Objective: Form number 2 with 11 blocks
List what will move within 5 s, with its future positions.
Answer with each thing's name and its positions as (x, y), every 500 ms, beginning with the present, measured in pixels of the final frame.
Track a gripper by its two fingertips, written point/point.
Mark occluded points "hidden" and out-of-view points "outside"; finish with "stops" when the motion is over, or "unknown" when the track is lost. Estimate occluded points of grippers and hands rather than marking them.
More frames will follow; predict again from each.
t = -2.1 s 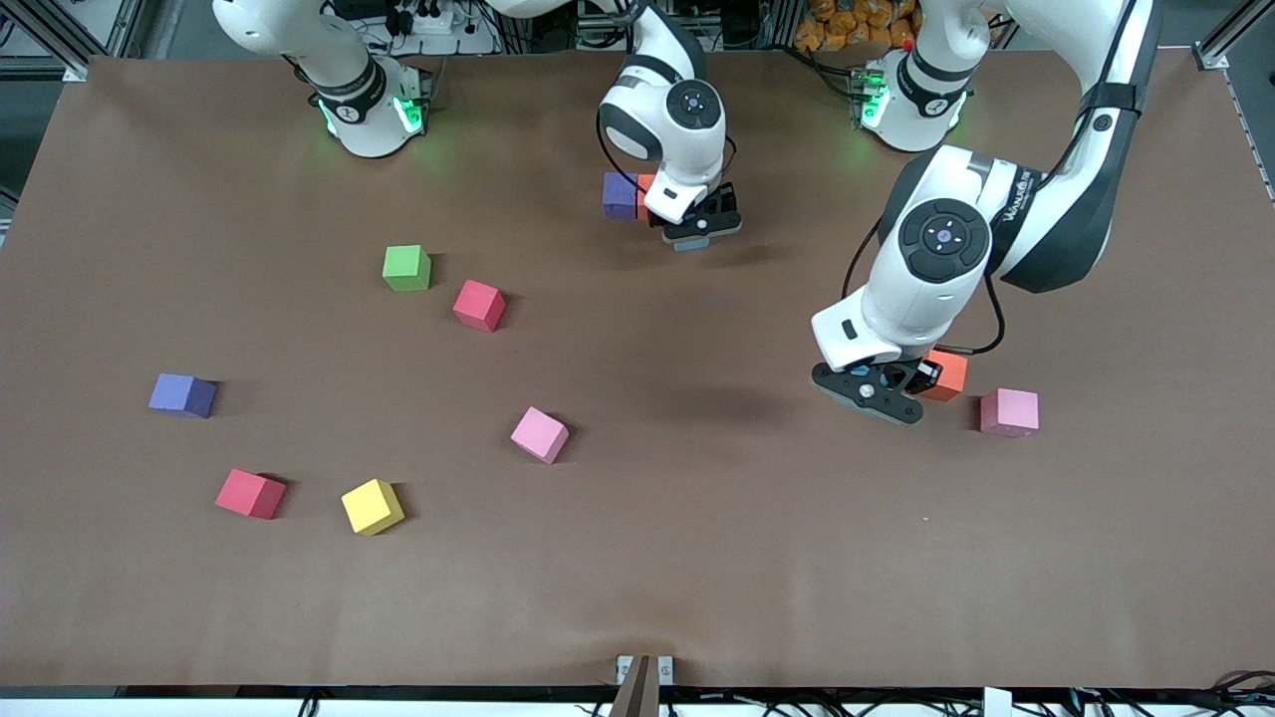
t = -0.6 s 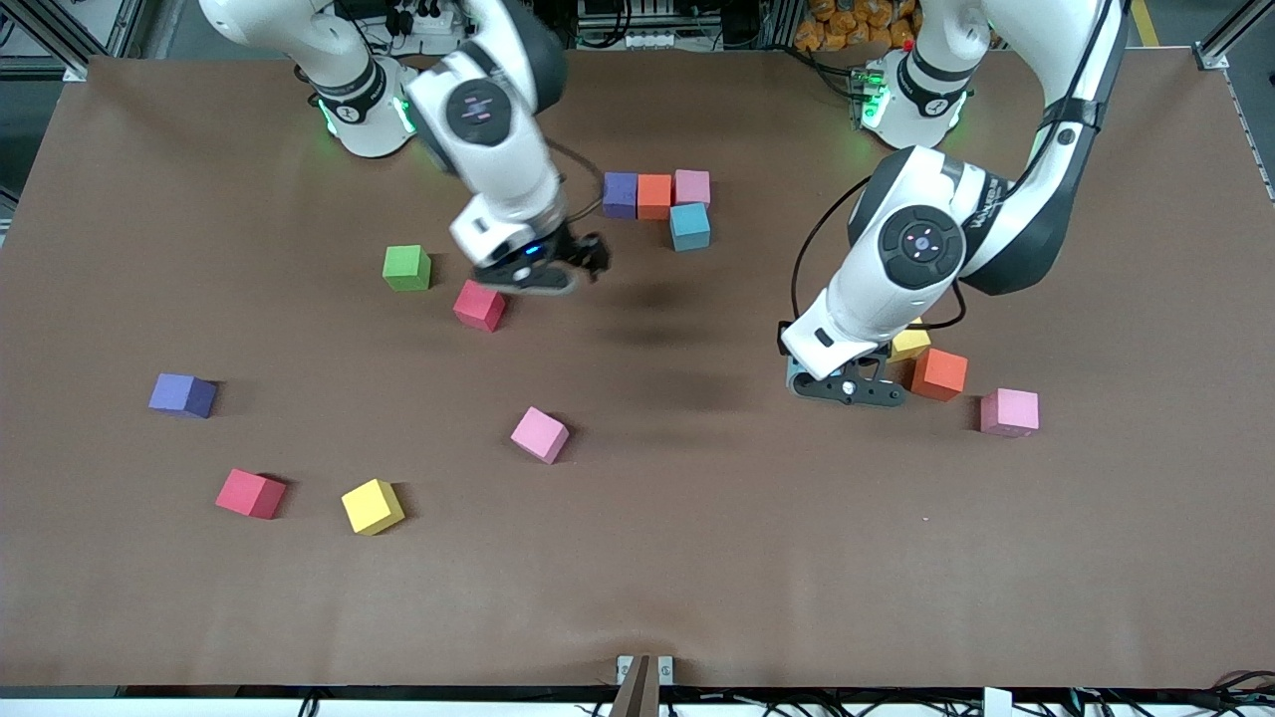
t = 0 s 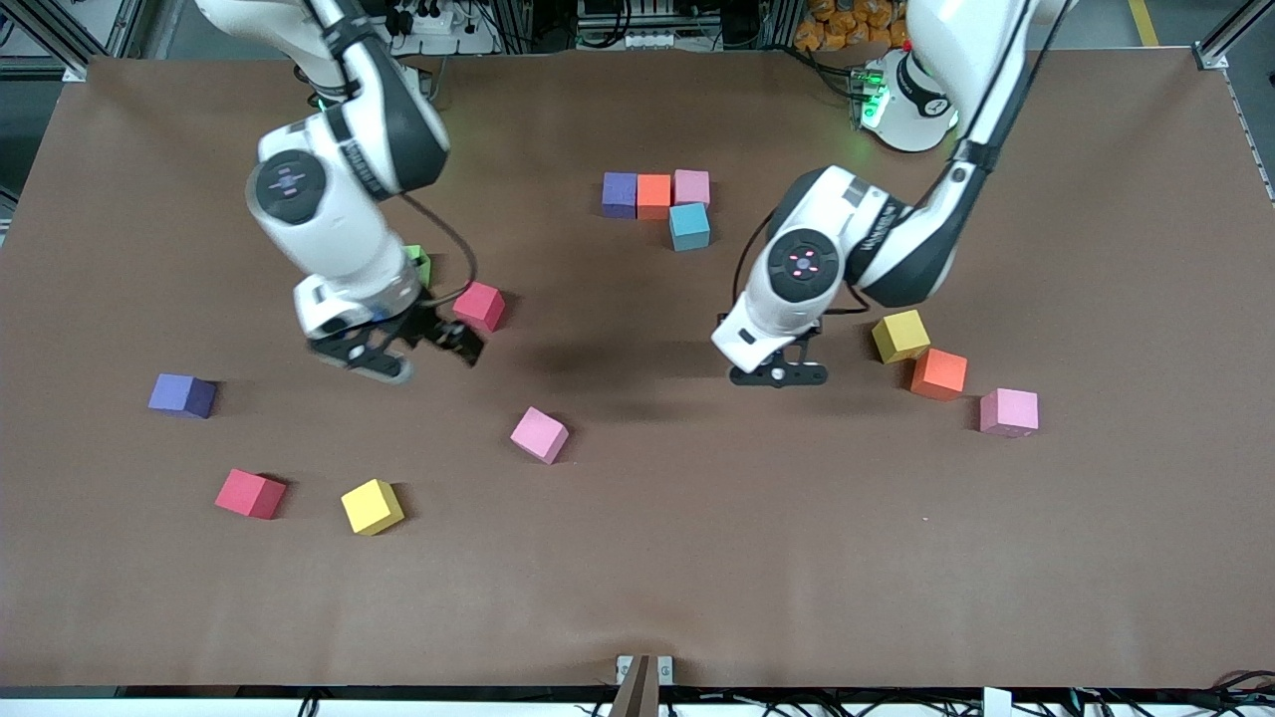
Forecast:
robot's left gripper: (744, 338)/(776, 338) (708, 327)/(739, 325) (684, 307)/(713, 304) (681, 294)/(710, 290) (685, 289)/(712, 285) (677, 276)/(705, 273) (678, 267)/(706, 265) (675, 259)/(702, 257) stops
robot's right gripper: (415, 346)/(470, 362) (339, 421)/(398, 429) (350, 470)/(412, 461) (387, 478)/(445, 456) (471, 468)/(523, 438) (483, 469)/(531, 434) (507, 456)/(548, 416) (518, 450)/(557, 410) stops

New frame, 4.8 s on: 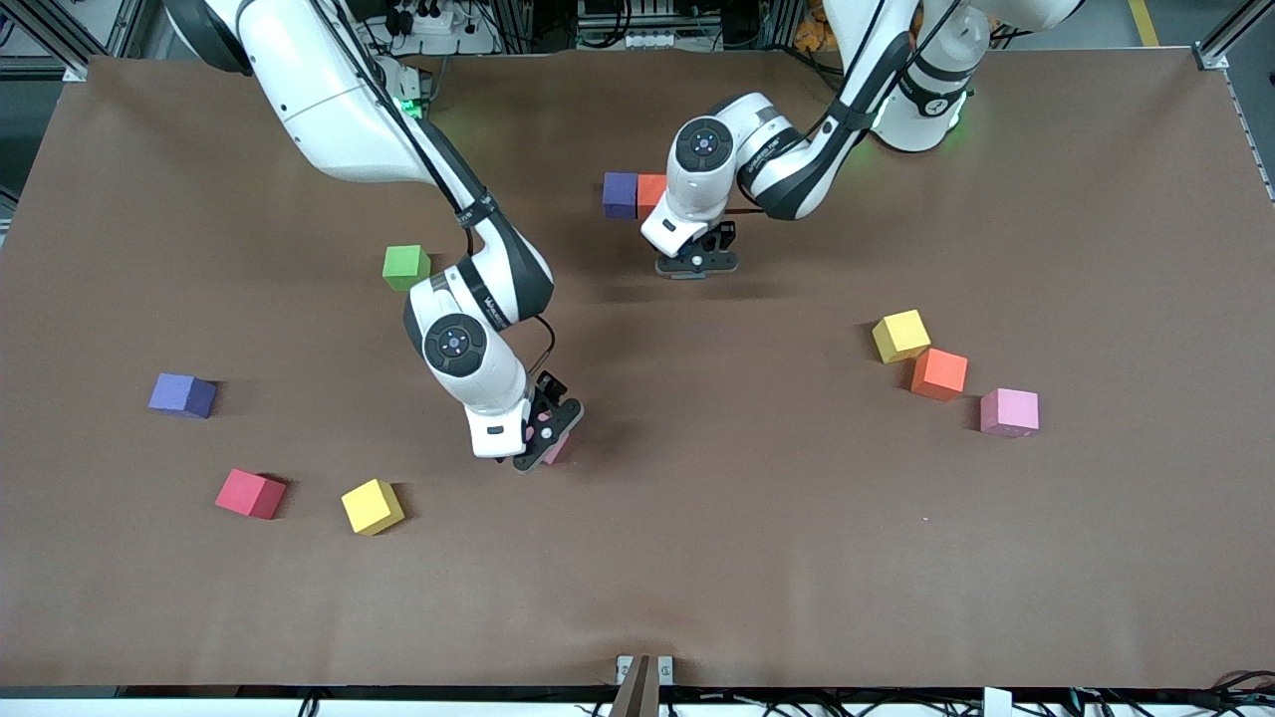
pink cube: (540, 434) (540, 434) (540, 434) (540, 441) hidden (614, 327) (626, 303) (641, 276) (645, 263) stops
robot's left gripper: (672, 254)/(703, 252) (662, 259)/(711, 257) (654, 264)/(706, 262) (719, 294)/(775, 286) (822, 322)/(879, 312) (878, 341)/(932, 328) (884, 343)/(935, 328) (894, 344)/(944, 329) (890, 344)/(939, 330) (887, 342)/(934, 328) (887, 341)/(927, 329)
robot's right gripper: (517, 450)/(554, 410) (518, 451)/(555, 411) (521, 454)/(553, 416) (524, 458)/(546, 431) (520, 439)/(540, 412) (587, 355)/(598, 325) (618, 316)/(623, 287) (634, 290)/(637, 263) (639, 278)/(641, 252) stops

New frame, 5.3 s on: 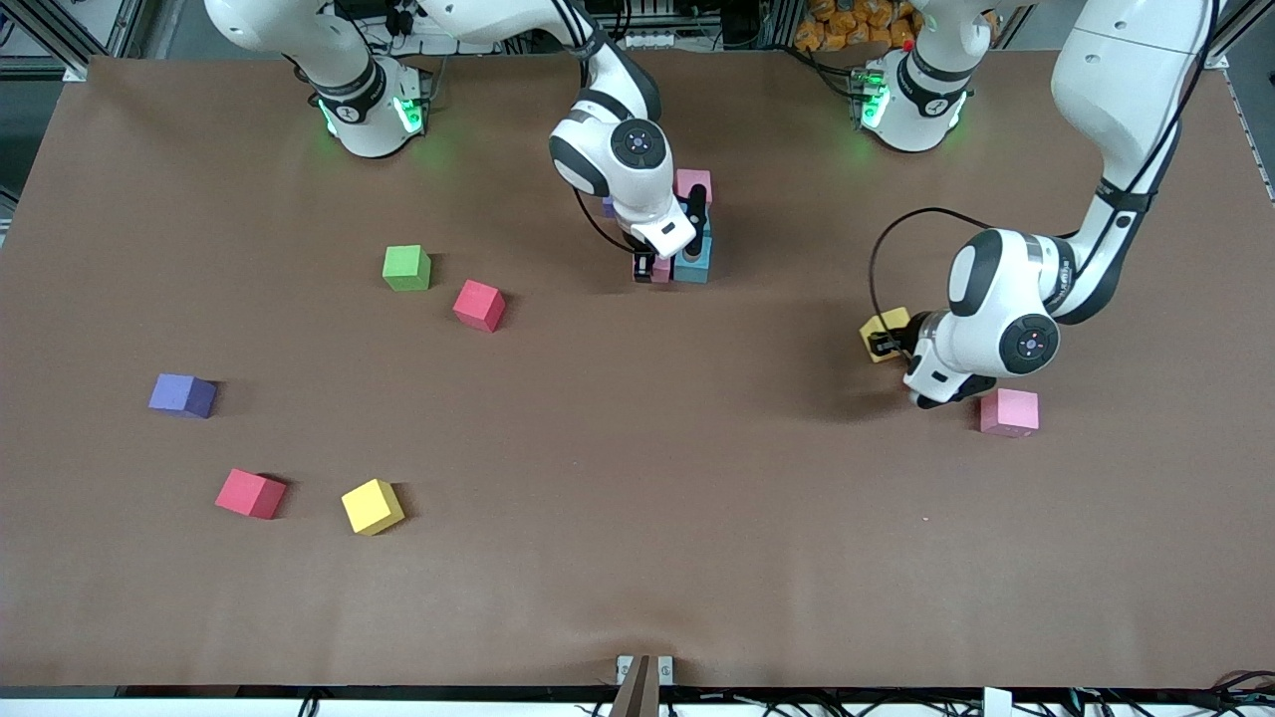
yellow cube: (889, 335) (842, 332) (813, 321) (811, 320) (798, 317) (783, 311) (746, 292) (685, 270) (622, 252) (606, 245) (604, 246)
robot's left gripper: (877, 339)/(907, 330) (826, 341)/(852, 325) (806, 335)/(829, 314) (807, 337)/(830, 315) (791, 335)/(812, 311) (780, 330)/(800, 303) (746, 312)/(761, 283) (683, 284)/(692, 252) (624, 268)/(625, 237) (609, 257)/(607, 228) (607, 262)/(604, 234)
robot's right gripper: (646, 275)/(649, 249) (648, 274)/(651, 248) (648, 280)/(654, 239) (648, 280)/(654, 236) (645, 274)/(652, 229) (606, 273)/(617, 225) (484, 321)/(516, 271) (365, 371)/(414, 329) (269, 425)/(330, 396) (267, 465)/(330, 452) (300, 476)/(360, 470)

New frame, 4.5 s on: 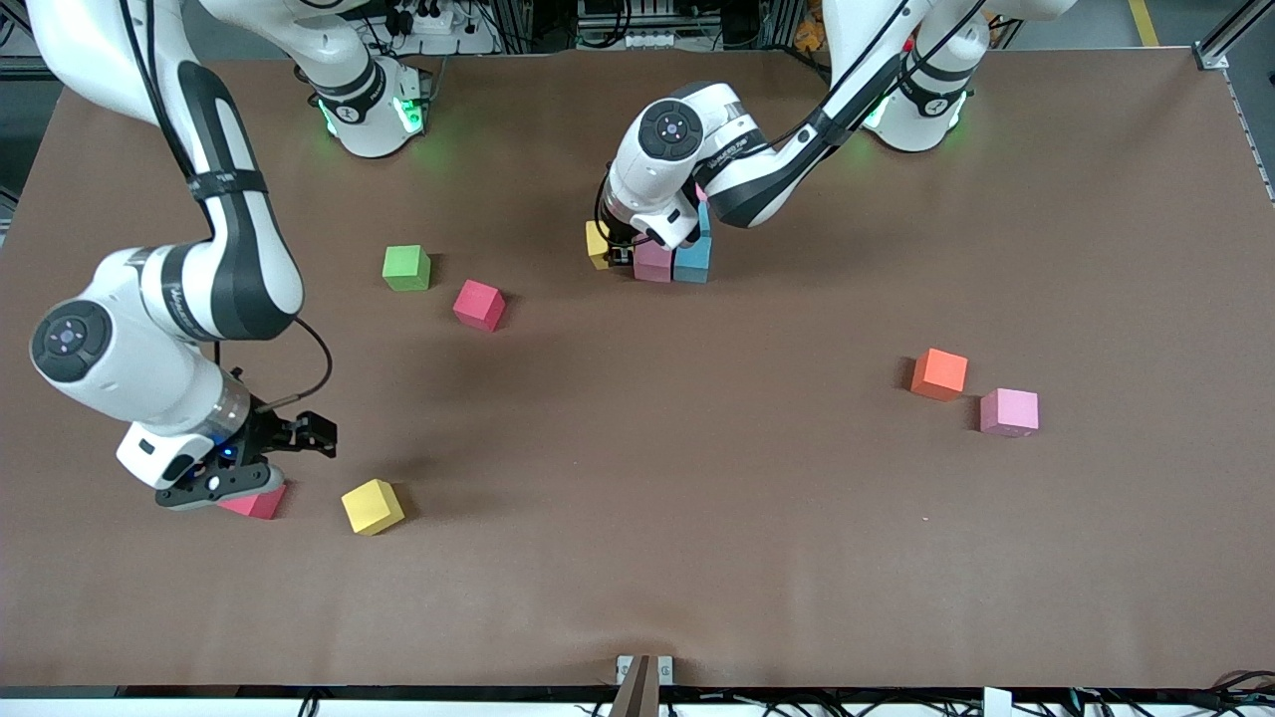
robot's right gripper: (267, 466)/(330, 452) (301, 476)/(361, 470) (314, 487)/(372, 474) (310, 514)/(368, 498) (322, 520)/(379, 504) (331, 519)/(387, 503) (339, 517)/(394, 500) (344, 513)/(395, 498) (347, 515)/(395, 501) (350, 524)/(398, 510) (362, 523)/(396, 513)

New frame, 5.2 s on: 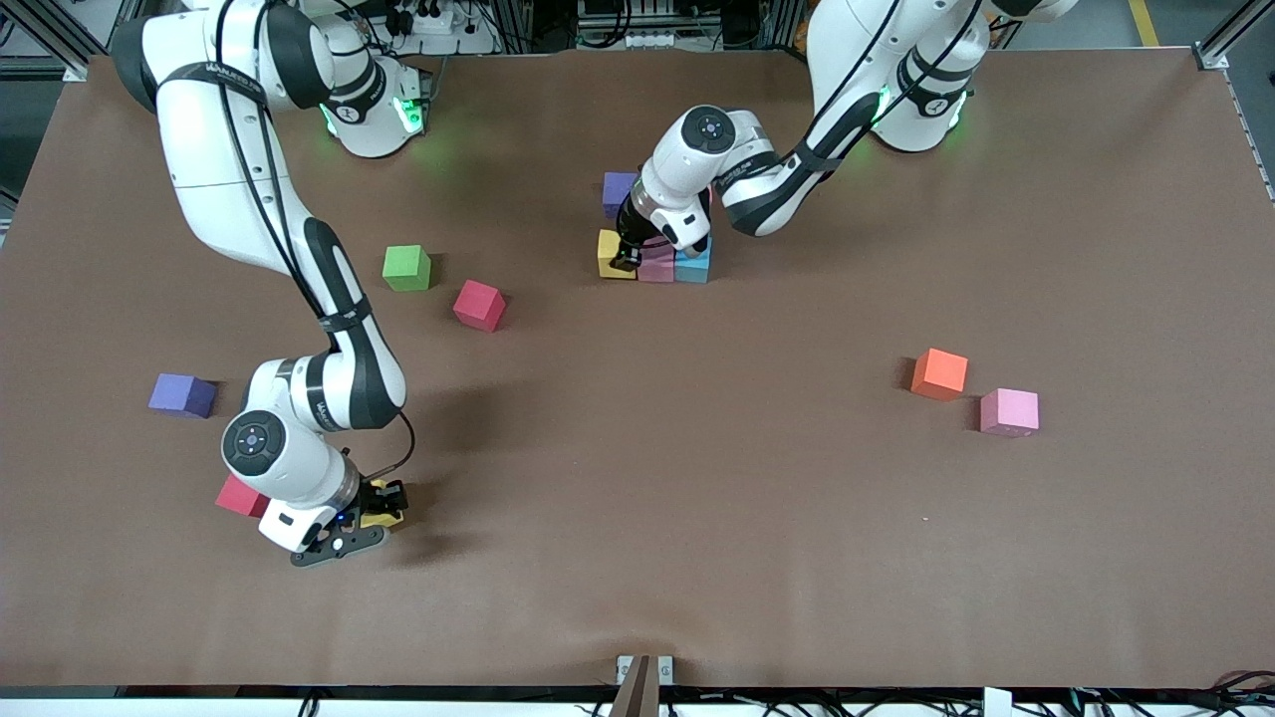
yellow cube: (375, 506) (366, 512) (362, 507) (388, 491) (382, 481) (379, 475) (386, 466) (425, 435) (487, 390) (548, 345) (590, 318)
robot's left gripper: (614, 266)/(617, 240) (612, 270)/(614, 245) (613, 271)/(615, 246) (614, 272)/(616, 247) (615, 275)/(618, 242) (615, 281)/(618, 237) (607, 271)/(613, 227) (631, 289)/(641, 242) (690, 338)/(710, 288) (771, 367)/(803, 319) (835, 374)/(879, 334)
robot's right gripper: (362, 524)/(394, 514) (351, 532)/(384, 523) (347, 523)/(380, 518) (376, 505)/(409, 507) (364, 491)/(397, 494) (366, 489)/(398, 493) (369, 484)/(401, 488) (416, 442)/(447, 447) (484, 372)/(516, 375) (538, 342)/(569, 345) (577, 335)/(607, 336)

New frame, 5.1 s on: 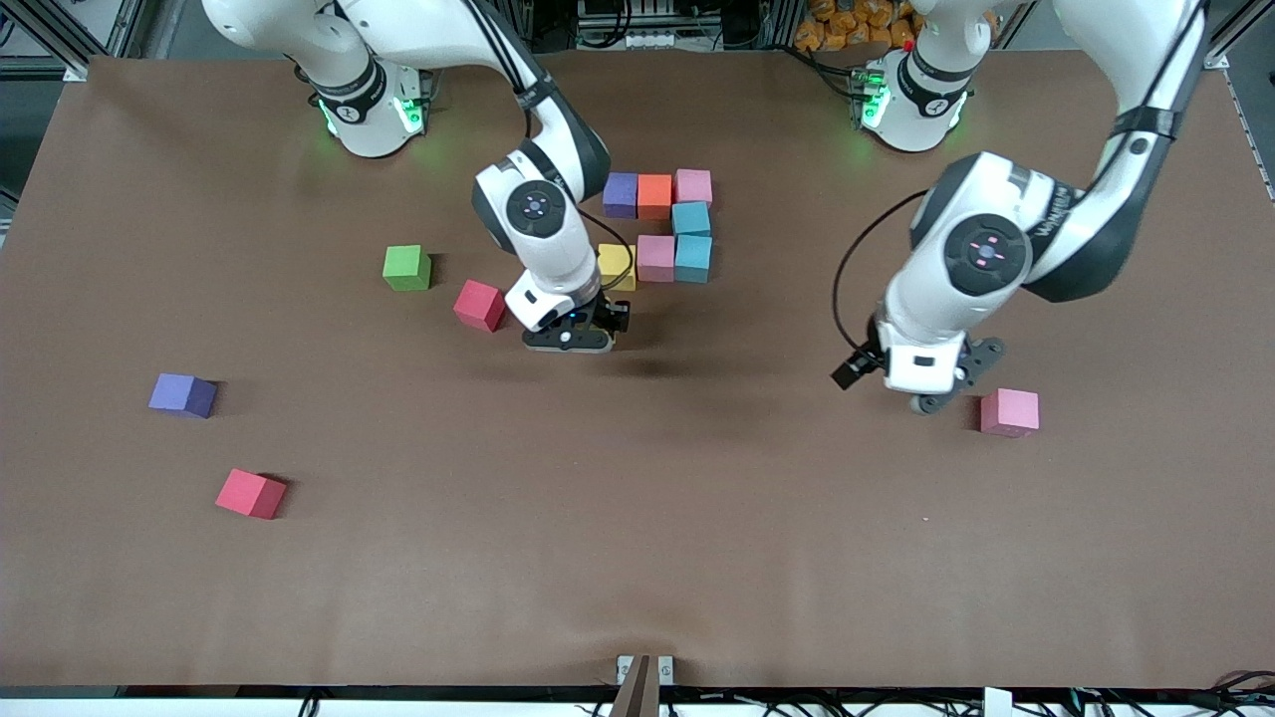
robot's left gripper: (848, 378)/(894, 339) (872, 384)/(922, 350) (888, 389)/(940, 360) (885, 395)/(937, 368) (885, 394)/(937, 374) (887, 386)/(942, 376) (902, 381)/(958, 379) (923, 378)/(978, 382) (921, 373)/(975, 378) stops
robot's right gripper: (580, 334)/(611, 335) (603, 323)/(632, 324) (607, 315)/(636, 317) (601, 311)/(630, 313) (600, 311)/(629, 314) (598, 312)/(627, 315) (597, 311)/(629, 313) (583, 307)/(631, 312) stops

